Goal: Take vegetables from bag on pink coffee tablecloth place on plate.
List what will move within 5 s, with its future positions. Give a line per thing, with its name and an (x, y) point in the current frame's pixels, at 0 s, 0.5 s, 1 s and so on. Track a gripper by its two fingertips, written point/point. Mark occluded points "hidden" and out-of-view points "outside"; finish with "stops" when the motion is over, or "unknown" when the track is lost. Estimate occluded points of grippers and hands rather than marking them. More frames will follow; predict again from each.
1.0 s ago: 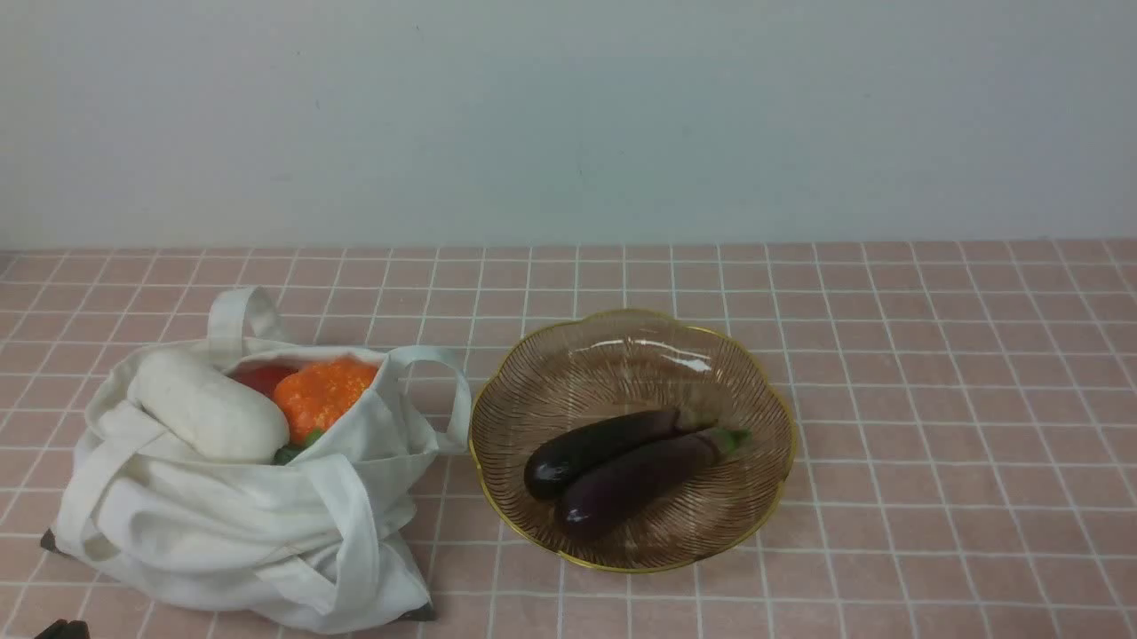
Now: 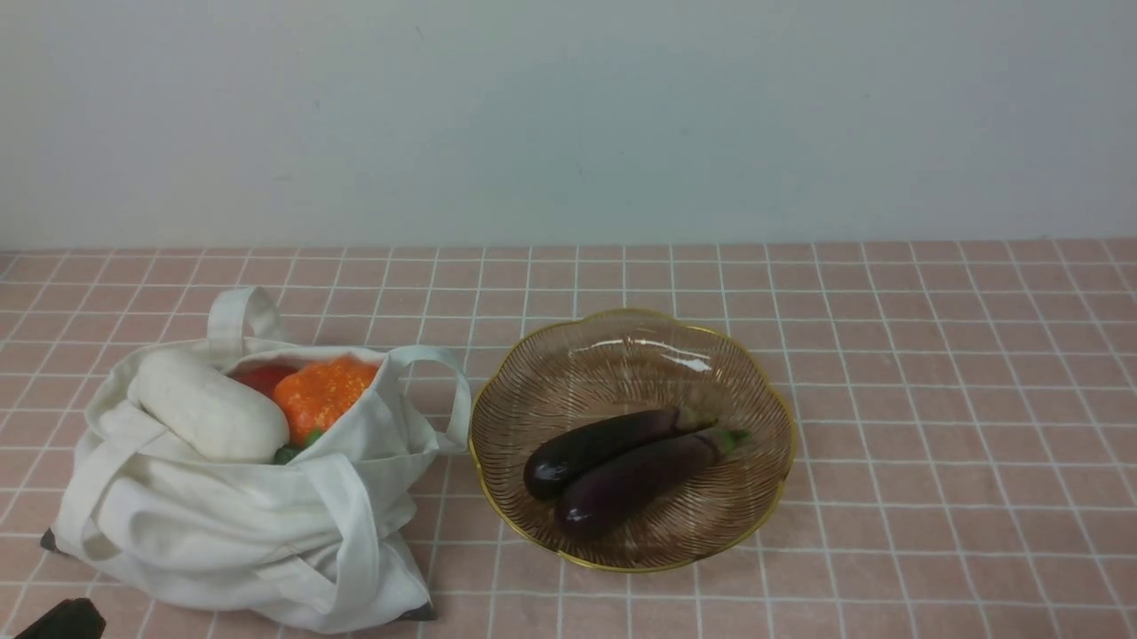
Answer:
white radish with green leaves: (211, 406) (211, 406) (211, 406) (211, 406) (211, 406) (211, 409) (208, 399) (312, 381) (587, 386) (680, 384) (682, 380)
black robot gripper: (76, 600)/(103, 618) outside (156, 401)/(176, 367) (152, 381)/(183, 313) (123, 390)/(191, 329) (120, 399)/(225, 362) (138, 396)/(232, 361) (243, 343)/(325, 320) (520, 316)/(590, 305) (597, 316)/(659, 307) (574, 329)/(629, 319)

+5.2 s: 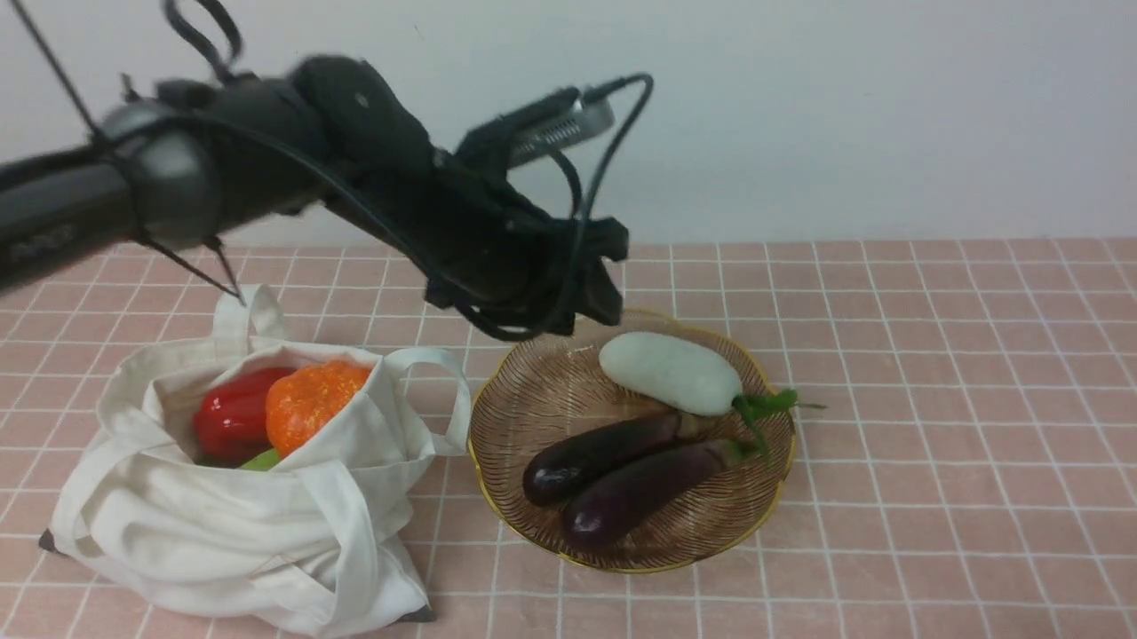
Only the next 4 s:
black robot gripper: (565, 334)/(616, 323) (458, 176)/(480, 128) outside outside (25, 577)/(53, 580) (55, 619)/(79, 623) (62, 630)/(85, 634) stops

